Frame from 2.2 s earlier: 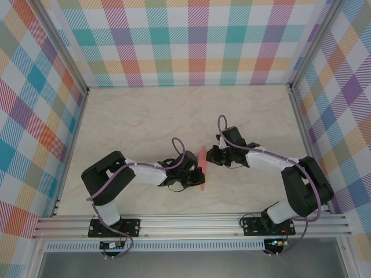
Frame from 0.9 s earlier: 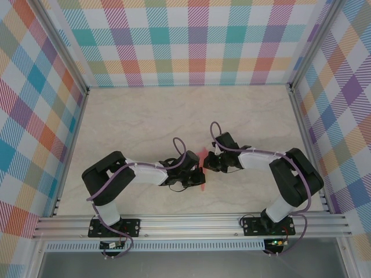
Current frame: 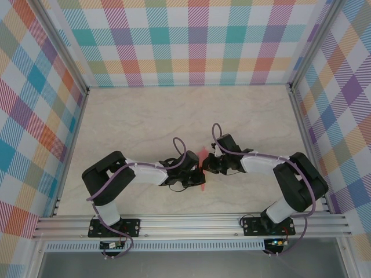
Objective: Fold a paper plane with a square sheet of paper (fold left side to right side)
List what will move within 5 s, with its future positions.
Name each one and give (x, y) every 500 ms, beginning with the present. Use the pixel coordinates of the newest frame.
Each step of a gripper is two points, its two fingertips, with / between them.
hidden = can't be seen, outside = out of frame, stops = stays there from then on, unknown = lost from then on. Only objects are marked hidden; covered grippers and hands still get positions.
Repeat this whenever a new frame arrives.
robot's right gripper: (202, 168)/(203, 168) (200, 167)/(201, 167) (201, 167)/(202, 167) (205, 161)/(206, 161) (204, 151)/(204, 152) (204, 148)/(205, 148) (209, 147)/(210, 147) (201, 163)/(201, 163) (200, 164)/(200, 164) (201, 157)/(202, 157) (200, 154)/(201, 154)

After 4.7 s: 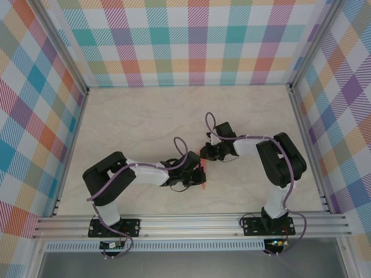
robot's right gripper: (201, 156)/(201, 156) (200, 153)/(201, 153) (200, 148)/(201, 148) (206, 141)/(207, 141) (202, 156)/(202, 157) stops

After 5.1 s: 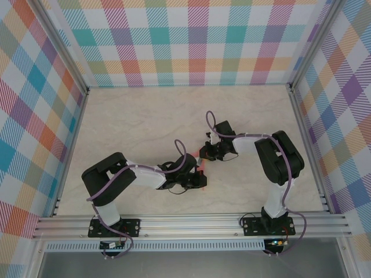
robot's left gripper: (206, 183)/(206, 183) (207, 184)/(207, 184) (207, 186)/(207, 186) (208, 192)/(208, 192) (205, 182)/(205, 182) (204, 180)/(204, 180) (203, 187)/(203, 187) (179, 159)/(185, 159) (160, 155)/(169, 154) (155, 154)/(166, 153) (154, 155)/(166, 153)
robot's right gripper: (199, 157)/(200, 158) (199, 157)/(200, 158) (199, 158)/(199, 158) (198, 158)/(199, 158) (198, 158)/(199, 158) (198, 158)/(199, 158) (199, 157)/(200, 157) (203, 144)/(212, 145) (204, 167)/(205, 167) (201, 163)/(201, 163) (213, 160)/(221, 160)

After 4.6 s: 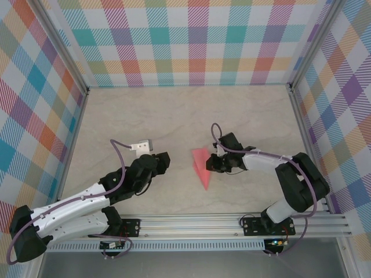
pink folded paper: (202, 165) (202, 166) (202, 166) (203, 166) (207, 164) (210, 164) (207, 153) (203, 139) (201, 129) stops
robot's left gripper: (155, 155)/(165, 153) (154, 155)/(167, 153) (146, 155)/(159, 153) (137, 158)/(150, 155) (138, 158)/(151, 155) (139, 159)/(152, 156) (140, 159)/(153, 157) (142, 159)/(156, 158) (144, 160)/(164, 162) (148, 161)/(167, 166) (150, 161)/(169, 166)
robot's right gripper: (206, 168)/(207, 168) (208, 163)/(217, 162) (194, 172)/(206, 168) (198, 174)/(207, 169) (207, 169)/(207, 169) (211, 170)/(214, 170) (212, 171)/(213, 170) (202, 132)/(202, 132) (201, 136)/(202, 136) stops

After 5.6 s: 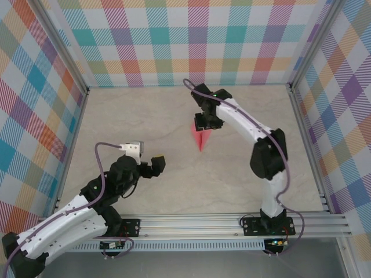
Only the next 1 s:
robot's left gripper: (141, 154)/(162, 156) (106, 141)/(128, 133) (113, 146)/(133, 143)
robot's right gripper: (201, 128)/(212, 127) (246, 135)/(267, 139) (246, 141)/(265, 142)

